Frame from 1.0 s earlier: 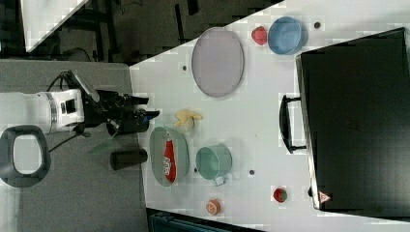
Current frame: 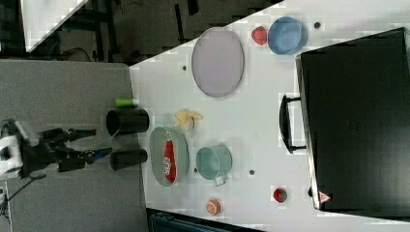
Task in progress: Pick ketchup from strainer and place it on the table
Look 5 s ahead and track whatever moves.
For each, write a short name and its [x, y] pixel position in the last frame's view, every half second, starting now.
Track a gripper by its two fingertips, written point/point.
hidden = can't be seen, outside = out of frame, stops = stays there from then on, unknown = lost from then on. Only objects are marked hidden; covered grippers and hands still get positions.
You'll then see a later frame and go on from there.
red ketchup bottle: [169, 160] [169, 160] [169, 160] [169, 160] [169, 160] [169, 159] [168, 157] [156, 156] [136, 158] [138, 134] [147, 111]
black robot gripper: [112, 150]/[96, 132] [119, 163]/[108, 156] [132, 170]/[124, 169] [152, 168]/[144, 168] [172, 166]/[165, 167] [175, 167]/[171, 167] [175, 164]/[171, 165] [162, 165]/[158, 166] [142, 169]/[138, 168] [145, 146]/[141, 145] [155, 124]/[151, 124]

